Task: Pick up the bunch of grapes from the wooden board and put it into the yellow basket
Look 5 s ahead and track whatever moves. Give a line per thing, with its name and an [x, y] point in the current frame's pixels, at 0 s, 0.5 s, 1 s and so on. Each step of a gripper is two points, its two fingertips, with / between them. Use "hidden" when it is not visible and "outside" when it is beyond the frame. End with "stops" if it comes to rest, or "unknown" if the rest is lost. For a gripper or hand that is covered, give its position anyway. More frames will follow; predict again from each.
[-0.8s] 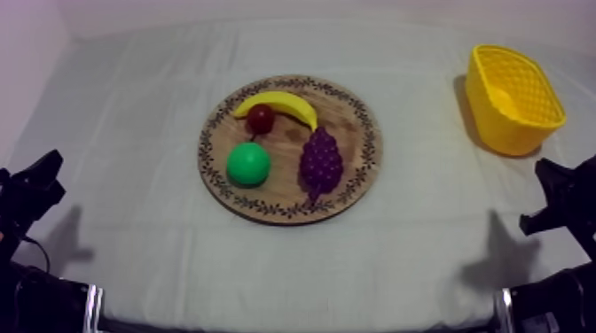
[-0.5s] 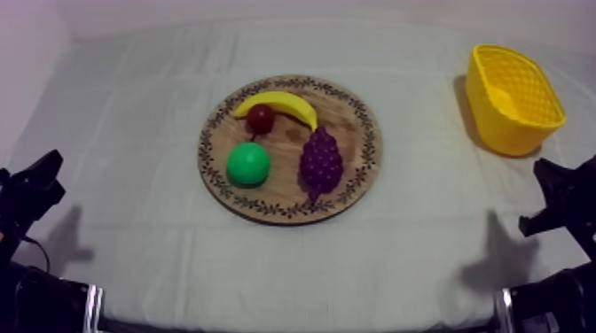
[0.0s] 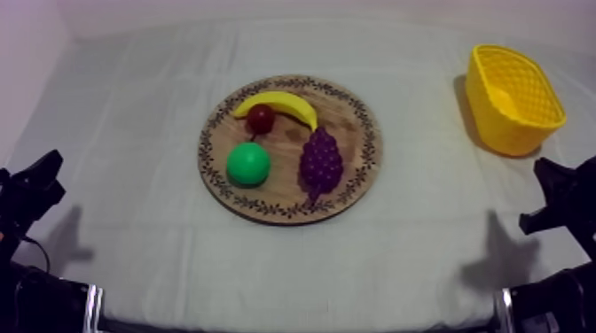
purple grape bunch: [321, 164] [321, 164] [321, 164] [321, 164] [321, 164] [321, 164] [321, 164] [321, 164] [326, 157] [348, 125] [370, 93]
robot's right gripper: [543, 168]/[544, 168] [542, 123]/[542, 123] [494, 45]/[494, 45] [423, 19]/[423, 19] [365, 10]/[365, 10] [331, 56]/[331, 56] [292, 74]/[357, 59] [289, 114]/[357, 94] [293, 152]/[352, 132] [296, 169]/[344, 150] [321, 120]/[361, 106]

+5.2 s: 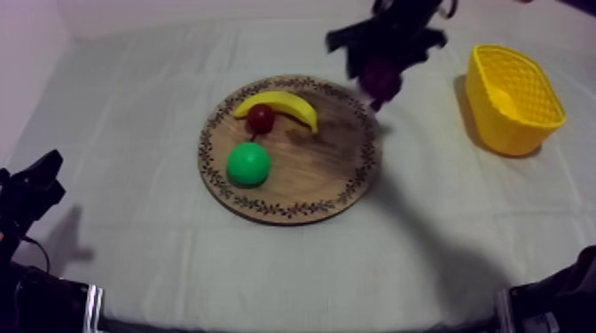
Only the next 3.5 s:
purple grape bunch: [379, 80] [505, 20] [538, 70] [507, 104] [497, 99] stops
robot's right gripper: [355, 70]/[396, 60] [484, 4]/[519, 2] [517, 64]/[547, 59] [498, 80]/[539, 78] [514, 55]/[558, 53] [549, 55]/[577, 54] [561, 111]/[567, 110] [551, 154]/[552, 153]

